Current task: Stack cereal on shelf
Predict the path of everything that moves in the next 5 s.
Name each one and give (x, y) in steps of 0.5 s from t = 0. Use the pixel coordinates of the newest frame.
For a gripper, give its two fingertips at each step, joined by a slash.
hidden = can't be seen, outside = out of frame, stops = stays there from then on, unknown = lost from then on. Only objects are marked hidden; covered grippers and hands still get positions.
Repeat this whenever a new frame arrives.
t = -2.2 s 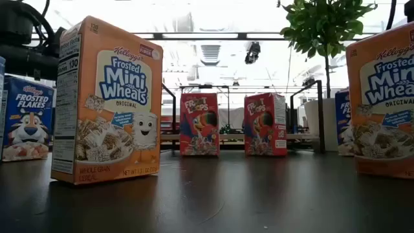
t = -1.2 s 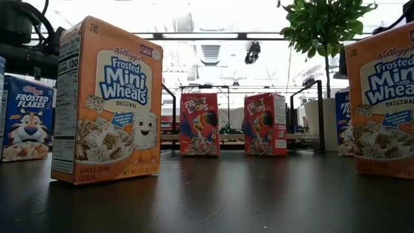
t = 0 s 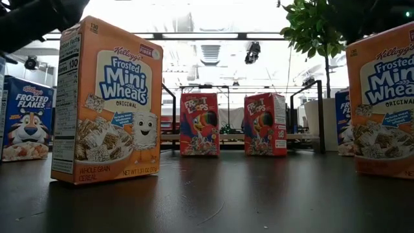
red Froot Loops box: (199, 124) (199, 124) (199, 124) (199, 124) (199, 124) (199, 124) (199, 124) (200, 113) (202, 95) (204, 74) (202, 97)
left gripper: (107, 27)/(114, 27) (94, 13)/(101, 12) (129, 6)/(134, 5) (152, 18)/(157, 16) (183, 53)/(188, 51) (197, 84)/(201, 81) (198, 100)/(202, 97) (197, 94)/(202, 91) (199, 74)/(203, 72) (199, 60)/(203, 58) (199, 83)/(202, 82)
right gripper: (325, 18)/(331, 23) (290, 1)/(296, 5) (253, 17)/(254, 26) (252, 34)/(255, 38) (270, 32)/(273, 35) (280, 30)/(283, 34) (283, 31)/(285, 35) stops

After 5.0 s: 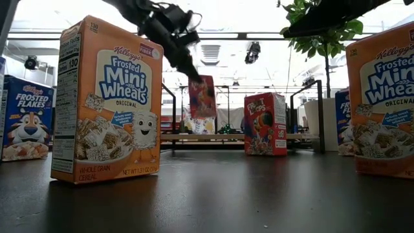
red Froot Loops box: (202, 97) (201, 103) (200, 110) (199, 115) (199, 115) (199, 115) (197, 115) stops
left gripper: (199, 83)/(202, 82) (199, 89)/(203, 88) (199, 95)/(203, 93) (199, 97)/(203, 95) (201, 81)/(205, 80) (199, 90)/(202, 88) (197, 96)/(199, 95) (194, 97)/(198, 96) (194, 93)/(197, 92) (195, 81)/(199, 79) (192, 46)/(202, 41)

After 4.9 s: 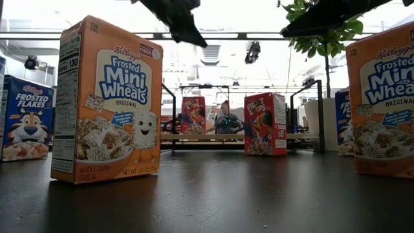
blue Frosted Flakes box: (25, 118) (25, 118) (25, 118) (25, 118) (25, 118) (25, 118) (25, 118) (26, 118) (48, 90) (103, 33) (166, 20)
left gripper: (203, 48)/(208, 45) (149, 39)/(177, 25) (77, 48)/(120, 14) (29, 67)/(65, 48) (25, 77)/(44, 70) (27, 80)/(41, 79) (31, 86)/(39, 89) (33, 92)/(38, 94) (50, 65)/(55, 66) (98, 8)/(103, 7) (155, 5)/(161, 4)

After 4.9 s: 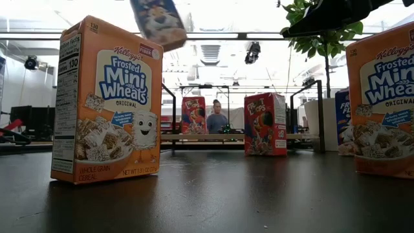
blue Frosted Flakes box: (158, 15) (201, 40) (214, 70) (228, 99) (232, 104) (234, 110) stops
left gripper: (146, 0)/(152, 0) (193, 23)/(197, 22) (208, 54)/(213, 53) (224, 85)/(228, 84) (229, 90)/(234, 89) (231, 94)/(236, 93) (227, 80)/(233, 80) (222, 42)/(227, 38) (195, 22)/(199, 17) (172, 26)/(176, 23) (162, 31)/(166, 29)
right gripper: (281, 33)/(284, 37) (284, 37)/(287, 40) (284, 37)/(287, 40) (285, 37)/(287, 41) (285, 37)/(287, 41) (285, 37)/(287, 41) (285, 37)/(287, 41) (285, 38)/(288, 42) (282, 22)/(282, 34) (252, 21)/(253, 28) (226, 29)/(229, 33)

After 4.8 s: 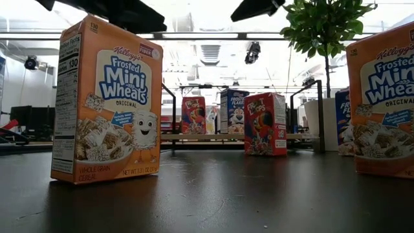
right gripper: (230, 17)/(233, 21) (219, 47)/(223, 50) (223, 74)/(227, 76) (227, 101)/(231, 103) (230, 105)/(234, 107) (233, 110)/(236, 111) (234, 112)/(238, 113) (233, 111)/(237, 112) (233, 111)/(237, 112) (236, 112)/(240, 113) (237, 106)/(241, 107)

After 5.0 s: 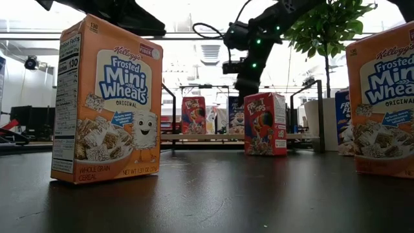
right gripper: (237, 106)/(241, 107) (240, 104)/(244, 106) (242, 103)/(246, 104) (247, 103)/(251, 104) (250, 106)/(253, 107) (247, 106)/(250, 108) (247, 105)/(251, 107) (240, 85)/(243, 87) (235, 59)/(239, 62) (246, 40)/(254, 43) (262, 23)/(280, 26)

